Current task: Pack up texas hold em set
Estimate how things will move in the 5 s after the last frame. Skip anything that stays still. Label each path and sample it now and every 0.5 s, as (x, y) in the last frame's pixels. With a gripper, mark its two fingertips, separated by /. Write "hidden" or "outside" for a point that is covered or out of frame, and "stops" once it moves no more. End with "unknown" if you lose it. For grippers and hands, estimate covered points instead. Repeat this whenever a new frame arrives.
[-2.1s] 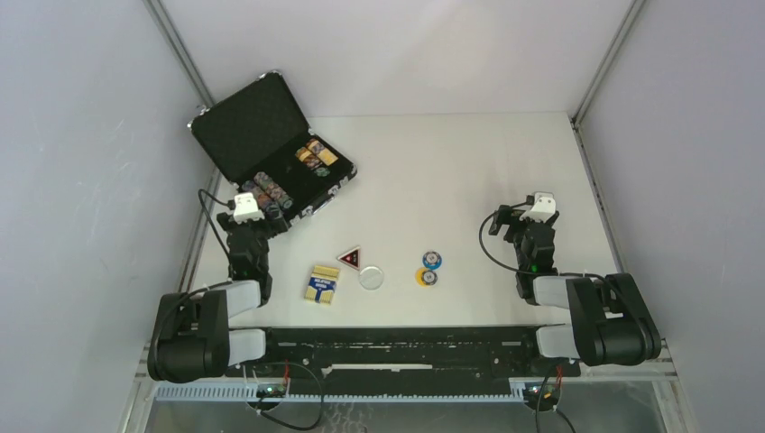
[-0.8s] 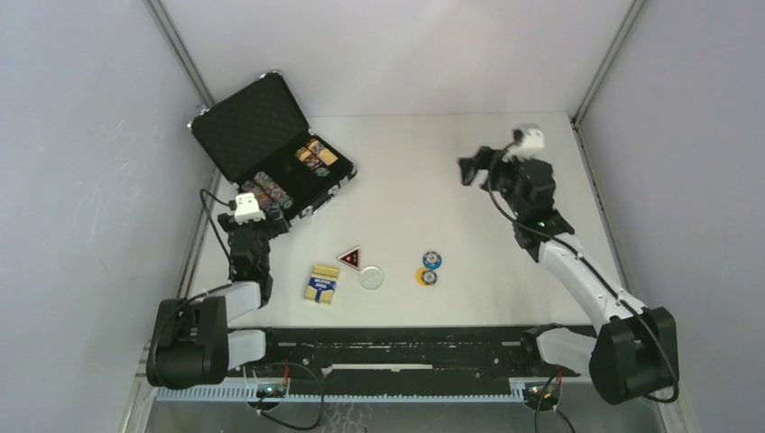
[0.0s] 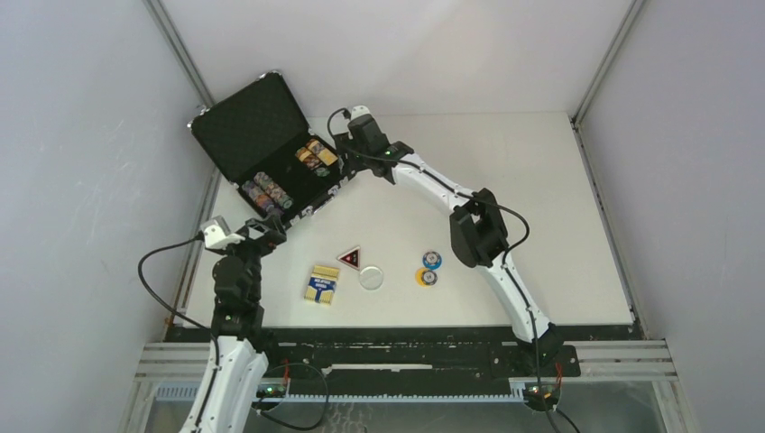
black poker case: (273, 148) (273, 148) (273, 148) (273, 148) (273, 148) (273, 148) (273, 148) (275, 148) (295, 149) (338, 155) (365, 163)
robot's left gripper: (246, 225)/(273, 211) (255, 232)/(282, 220) (257, 232)/(284, 220) (259, 229)/(286, 218) (261, 213)/(286, 194) (321, 156)/(343, 147) (338, 163)/(361, 155) (350, 171)/(368, 165) (370, 175)/(388, 172) (418, 197)/(437, 198) (424, 210)/(452, 218)
robot's right gripper: (342, 163)/(362, 157) (341, 167)/(343, 167) (330, 183)/(330, 183) (346, 198)/(346, 198) (365, 210)/(378, 205) (412, 208)/(424, 207) (423, 218)/(436, 218) (423, 220)/(436, 219) (427, 228)/(440, 228) (447, 227)/(458, 228) (455, 239)/(466, 240)

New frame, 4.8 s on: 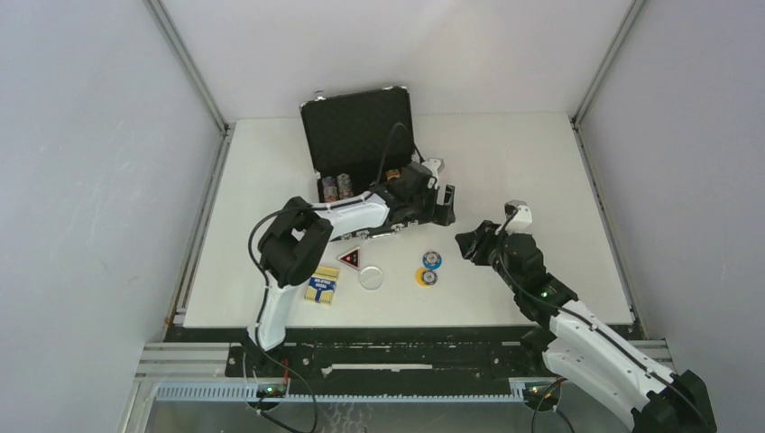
robot's left gripper: (428, 213)/(454, 219) (392, 194)/(424, 201) (309, 225)/(341, 217) (303, 234)/(334, 224) (304, 235)/(335, 226) (303, 235)/(335, 225) (299, 228)/(330, 217) (307, 217)/(337, 206) (312, 219)/(341, 209) stops
robot's right gripper: (457, 236)/(468, 237) (446, 236)/(458, 236) (431, 203)/(443, 203) (432, 211)/(433, 211) (430, 212)/(430, 212) (425, 221)/(425, 221) (422, 219)/(439, 217) (423, 235)/(449, 231) (423, 257)/(449, 254) stops

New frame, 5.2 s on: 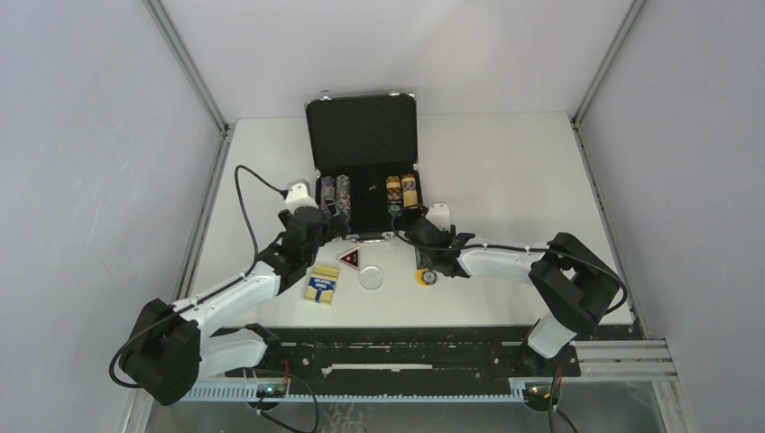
robot's left gripper: (313, 223)/(343, 213) (314, 223)/(343, 214) (314, 224)/(344, 215) (315, 224)/(345, 215) (331, 223)/(360, 217) (358, 219)/(384, 216) (381, 228)/(399, 226) (396, 239)/(409, 236) (403, 246)/(413, 243) (408, 252)/(419, 249) (413, 257)/(422, 255)
robot's right gripper: (424, 258)/(443, 256) (426, 258)/(440, 256) (428, 258)/(441, 256) (428, 255)/(441, 254) (426, 256)/(440, 254) (427, 260)/(440, 257) (424, 261)/(438, 257) (419, 262)/(433, 256) (417, 263)/(431, 256) stops

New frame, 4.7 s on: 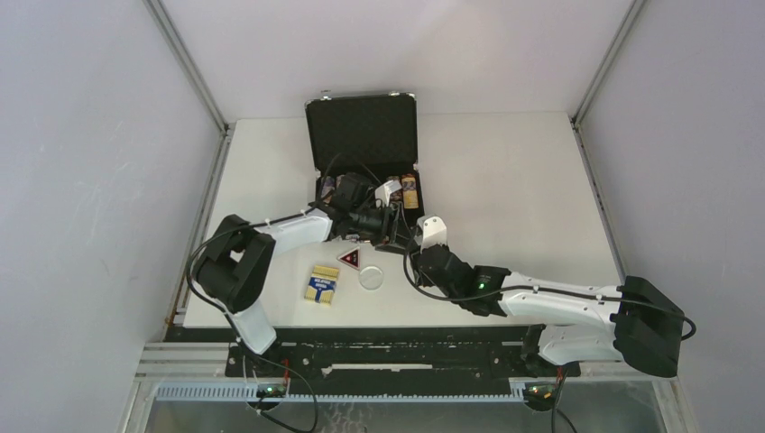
blue and white poker chip: hidden hidden hidden hidden hidden (365, 197) (348, 197) (337, 196) stops
robot's left gripper: (409, 253)/(419, 250) (414, 258)/(422, 256) (415, 260)/(421, 258) (420, 262)/(420, 262) (419, 261)/(419, 261) (367, 200)/(367, 200) (344, 193)/(344, 193) stops
robot's right gripper: (412, 264)/(426, 257) (412, 264)/(426, 258) (413, 264)/(427, 257) (413, 265)/(427, 258) (411, 265)/(435, 253) (431, 216)/(431, 216) (395, 218)/(395, 218) (391, 223)/(391, 223) (393, 221)/(393, 221) (383, 218)/(396, 209) (396, 216)/(408, 205)

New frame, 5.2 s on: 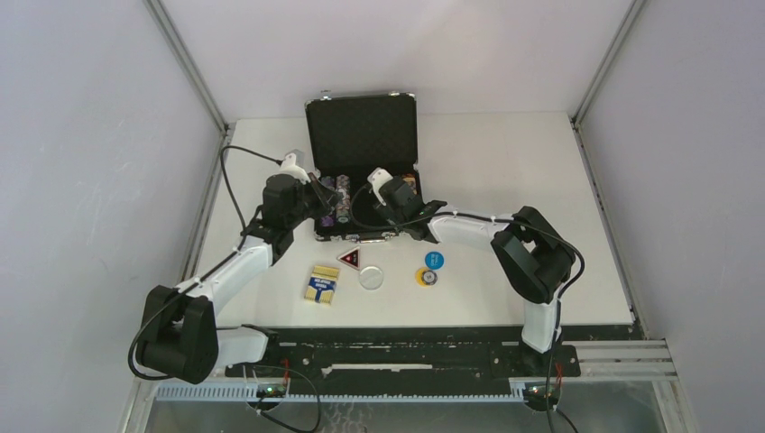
blue and white poker chip: (337, 196) (337, 196) (337, 196) (336, 196) (336, 196) (331, 201) (308, 201) stops
green poker chips: hidden hidden hidden hidden hidden hidden (355, 226) (338, 222) stops
robot's left gripper: (341, 195)/(341, 195) (339, 194)/(339, 194) (338, 194)/(338, 194) (338, 195)/(338, 195) (339, 195)/(339, 195) (335, 200)/(335, 200) (309, 202)/(309, 202) stops
robot's right gripper: (398, 216)/(409, 205) (393, 222)/(403, 210) (393, 217)/(403, 205) (395, 213)/(398, 209) (394, 208)/(394, 208) (391, 202)/(391, 202) (362, 233)/(362, 233) (344, 227)/(344, 227) (349, 223)/(349, 223) (346, 217)/(346, 217) (348, 223)/(348, 222)

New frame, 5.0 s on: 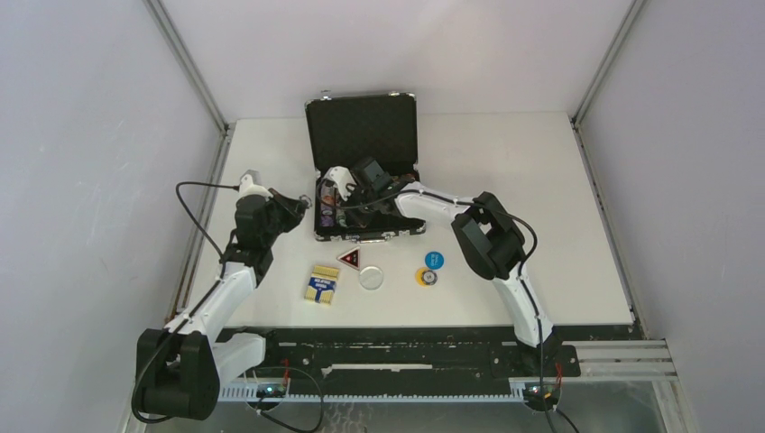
blue and white poker chip: (305, 201) (305, 201) (314, 196) (340, 207) (367, 219) (374, 222) (379, 215) (395, 199) (391, 210) (392, 206) (393, 202)
robot's left gripper: (304, 202)/(304, 202) (304, 202)/(304, 202) (314, 197)/(314, 197) (358, 207)/(358, 207) (371, 222)/(371, 222) (372, 222)/(372, 222) (357, 205)/(364, 211) (349, 198)/(357, 204) stops
robot's right gripper: (348, 223)/(348, 222) (350, 224)/(355, 216) (358, 213)/(364, 205) (373, 206)/(376, 197) (372, 208)/(372, 203) (372, 214)/(372, 214) (383, 202)/(383, 202) (396, 194)/(396, 194) (388, 204)/(388, 204) (389, 199)/(389, 199) (388, 196)/(388, 196)

